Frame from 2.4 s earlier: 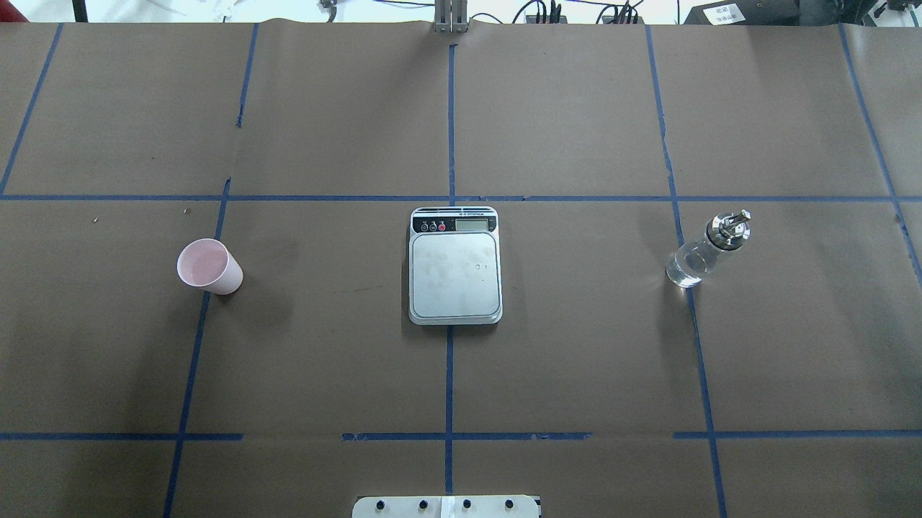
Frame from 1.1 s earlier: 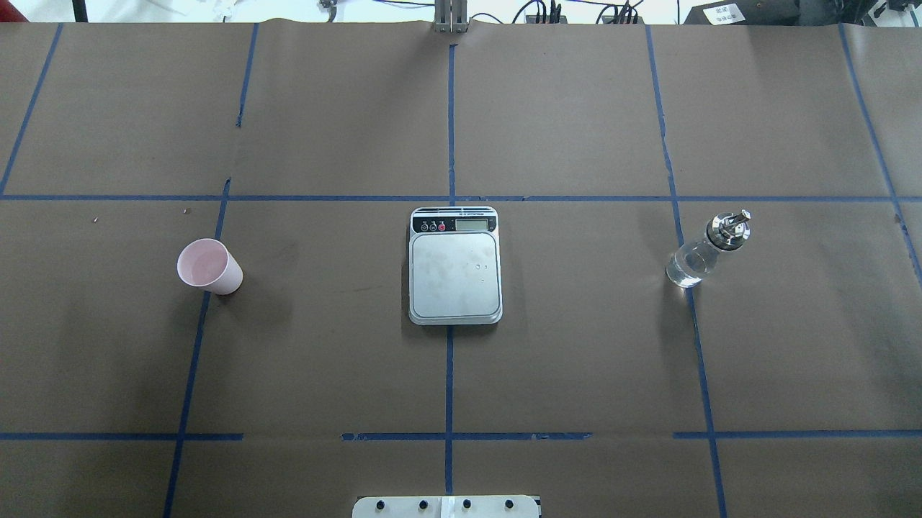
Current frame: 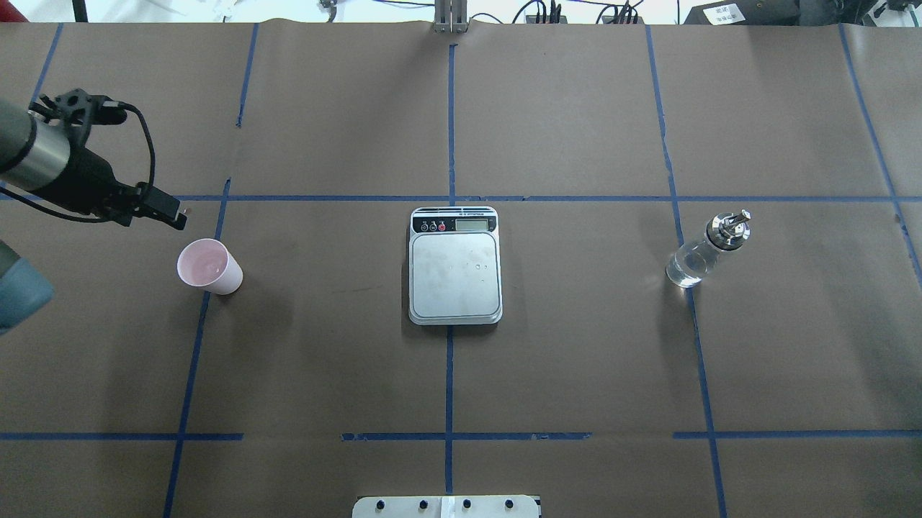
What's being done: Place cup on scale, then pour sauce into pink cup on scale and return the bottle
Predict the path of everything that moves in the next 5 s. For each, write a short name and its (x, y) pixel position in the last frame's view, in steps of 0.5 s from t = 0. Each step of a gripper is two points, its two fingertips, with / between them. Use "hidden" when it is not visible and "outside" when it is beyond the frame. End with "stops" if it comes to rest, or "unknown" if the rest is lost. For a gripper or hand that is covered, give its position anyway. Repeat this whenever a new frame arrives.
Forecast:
pink plastic cup: (210, 266) (210, 266) (210, 266) (210, 266) (230, 246) (306, 220) (402, 217) (455, 233) (457, 243) stops
robot's left gripper: (126, 217)/(176, 221) (150, 243)/(199, 246) (158, 251)/(205, 254) (179, 262)/(210, 264) (199, 261)/(201, 261) (272, 215)/(274, 215) (389, 223)/(391, 223) (432, 237)/(433, 237) (433, 248)/(435, 247) (430, 250)/(433, 250) (420, 253)/(442, 249)
robot's right gripper: outside outside outside outside outside outside (883, 220)/outside (855, 233)/(898, 223) (850, 236)/(893, 226) (840, 237)/(882, 229) (822, 253)/(861, 243)

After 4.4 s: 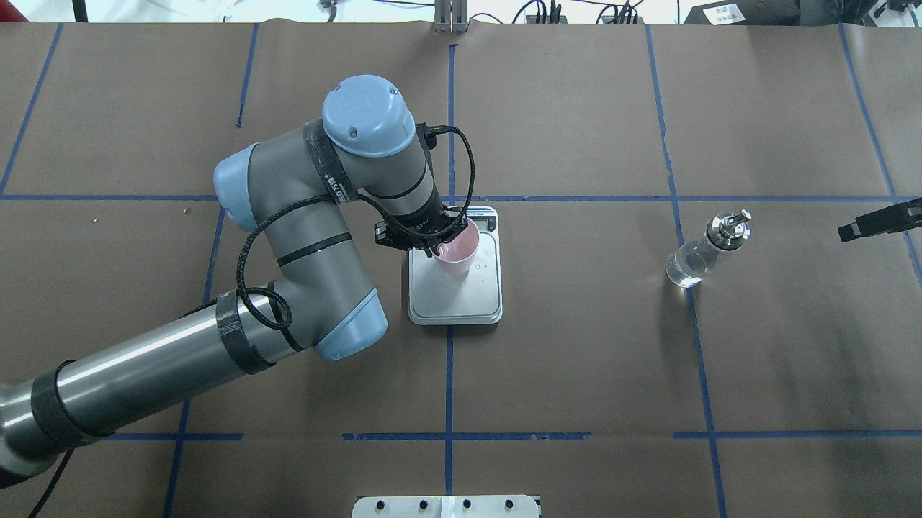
robot's left gripper: (431, 250)/(433, 249) (420, 253)/(441, 250) (409, 248)/(432, 244) (401, 235)/(424, 230) (395, 227)/(418, 222) (359, 204)/(383, 200) (291, 181)/(318, 179) (256, 177)/(284, 177) (246, 176)/(274, 177) stops
robot's right gripper: (843, 236)/(885, 228) (826, 250)/(865, 240) (779, 272)/(817, 265) (713, 306)/(757, 301) (699, 306)/(747, 301) (698, 300)/(750, 293) (706, 294)/(762, 286) (702, 288)/(759, 283) (681, 282)/(737, 278) (681, 280)/(735, 278) (685, 273)/(740, 272)

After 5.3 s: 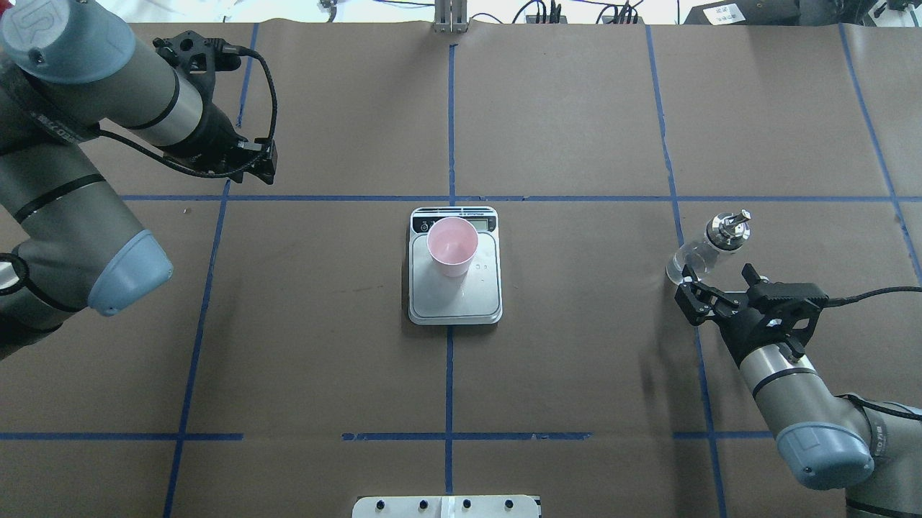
clear glass bottle with metal spout: (706, 252) (706, 252) (706, 252) (706, 252) (706, 252) (707, 251) (708, 242) (687, 224) (613, 209) (578, 209) (573, 220)
robot's left gripper: (242, 176)/(270, 177) (240, 175)/(269, 176) (239, 174)/(268, 175) (238, 175)/(267, 176) (235, 177)/(265, 177) (235, 176)/(265, 177) (235, 176)/(265, 177) (230, 178)/(261, 179) (191, 170)/(222, 173) (123, 154)/(155, 161) (114, 152)/(146, 160)
robot's right gripper: (687, 268)/(742, 267) (674, 260)/(729, 260) (682, 251)/(738, 251) (681, 242)/(736, 243) (675, 240)/(729, 240) (683, 236)/(723, 237) (679, 222)/(720, 219) (654, 212)/(697, 205) (587, 210)/(629, 196) (561, 214)/(596, 191) (563, 224)/(588, 196)

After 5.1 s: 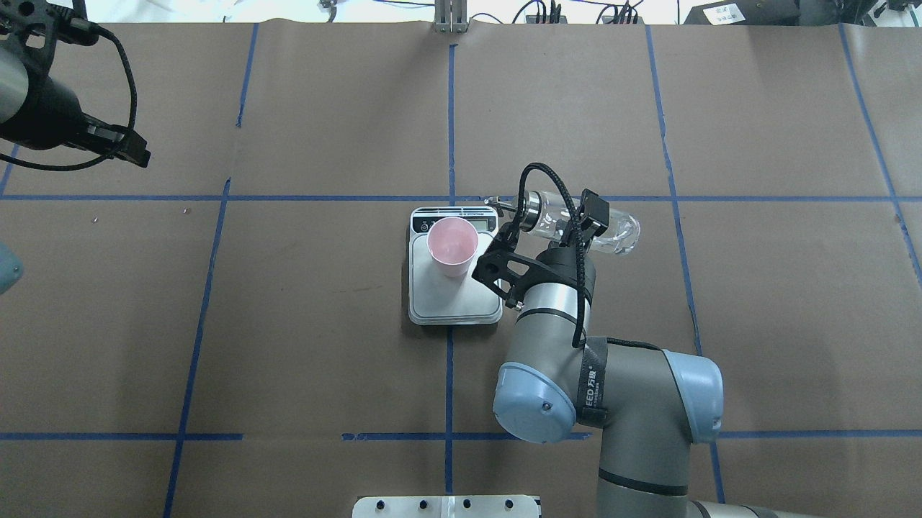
clear glass bottle with metal spout: (572, 223) (564, 219) (556, 216) (556, 207) (555, 200) (555, 196) (555, 193) (557, 191) (565, 188) (571, 198) (581, 208)
robot's right gripper: (565, 224)/(588, 195) (564, 223)/(579, 192) (560, 217)/(567, 185) (563, 209)/(562, 178) (564, 203)/(557, 171) (566, 197)/(553, 166) (567, 194)/(552, 163) (571, 192)/(556, 161) (575, 187)/(564, 156) (577, 194)/(584, 165) (568, 208)/(591, 184)

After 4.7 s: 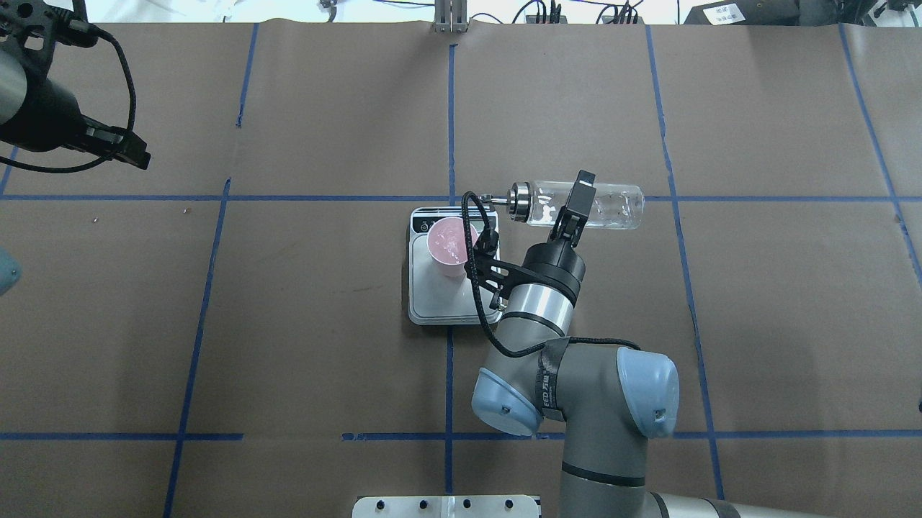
clear glass bottle with metal spout: (573, 204) (585, 210) (606, 218) (648, 230) (690, 242) (690, 244) (690, 246) stops
robot's right gripper: (574, 202)/(586, 174) (566, 215)/(599, 195) (582, 212)/(625, 207) (637, 217)/(678, 222) (663, 227)/(703, 233) (665, 229)/(704, 234) (666, 231)/(705, 236) (666, 233)/(705, 238) (666, 233)/(705, 238) (668, 235)/(706, 240) (660, 238)/(715, 245)

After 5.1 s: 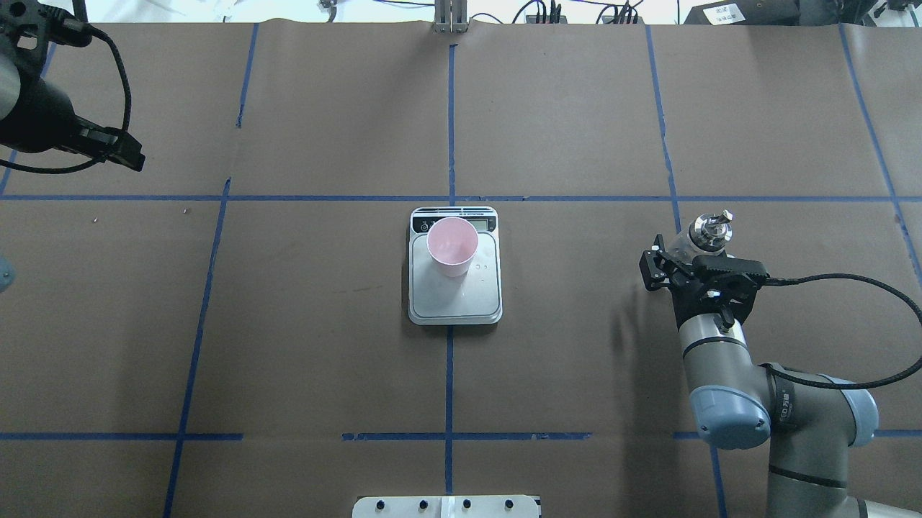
robot's left gripper: (105, 155)/(140, 163) (106, 155)/(140, 163) (105, 154)/(140, 162) (105, 155)/(140, 163) (103, 157)/(137, 166) (80, 171)/(113, 182) (2, 145)/(33, 156) outside outside outside outside
robot's right gripper: (659, 238)/(715, 245) (658, 243)/(714, 249) (667, 272)/(724, 275) (686, 293)/(745, 294) (737, 317)/(797, 313) (778, 313)/(838, 305) (848, 279)/(904, 265) outside outside outside outside

